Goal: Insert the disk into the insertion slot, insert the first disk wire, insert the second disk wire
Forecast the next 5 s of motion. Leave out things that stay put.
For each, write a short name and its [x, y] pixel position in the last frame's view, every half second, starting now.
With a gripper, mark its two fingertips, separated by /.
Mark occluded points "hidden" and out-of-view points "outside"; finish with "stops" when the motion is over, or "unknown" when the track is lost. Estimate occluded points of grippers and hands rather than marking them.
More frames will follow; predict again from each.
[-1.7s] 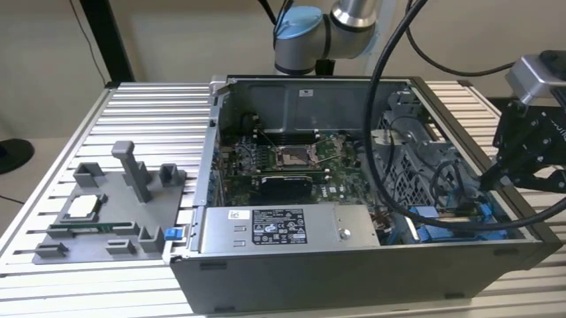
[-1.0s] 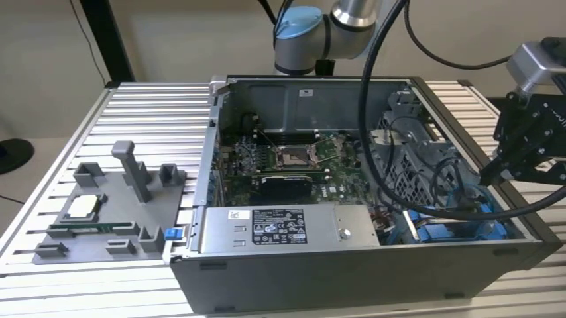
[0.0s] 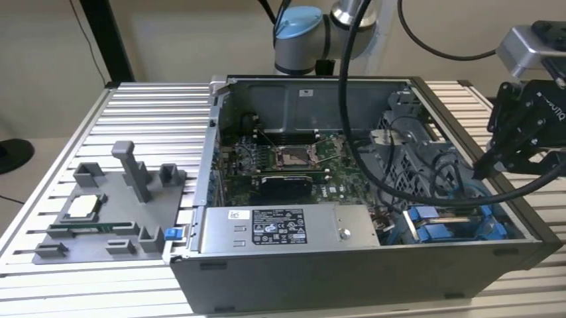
gripper: [483, 171]/[483, 171] [477, 170]/[477, 170] [471, 169]/[471, 169] [464, 168]/[464, 168] [457, 168]/[457, 168] [451, 169]/[451, 169] [446, 169]/[446, 169] [446, 170]/[446, 170] [444, 174]/[444, 174] [443, 178]/[443, 178] [444, 182]/[444, 182]

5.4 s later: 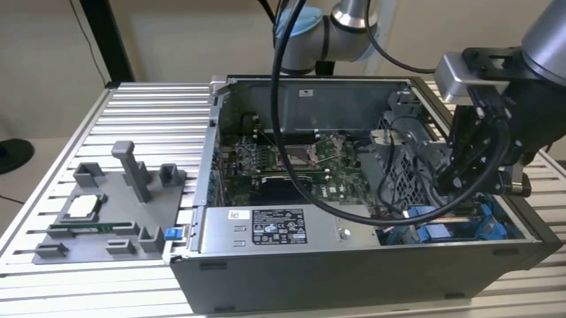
gripper: [446, 185]/[446, 185] [449, 191]/[449, 191] [451, 195]/[451, 195] [451, 199]/[451, 199] [453, 200]/[453, 200] [457, 201]/[457, 201] stops

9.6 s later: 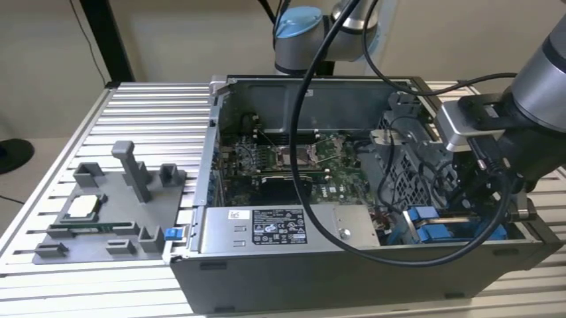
gripper: [456, 204]/[456, 204] [456, 203]/[456, 203] [456, 202]/[456, 202] [456, 202]/[456, 202] [456, 202]/[456, 202] [456, 203]/[456, 203] [455, 204]/[455, 204] [453, 207]/[453, 207] [445, 176]/[472, 233] [452, 164]/[482, 223] [460, 152]/[492, 211]

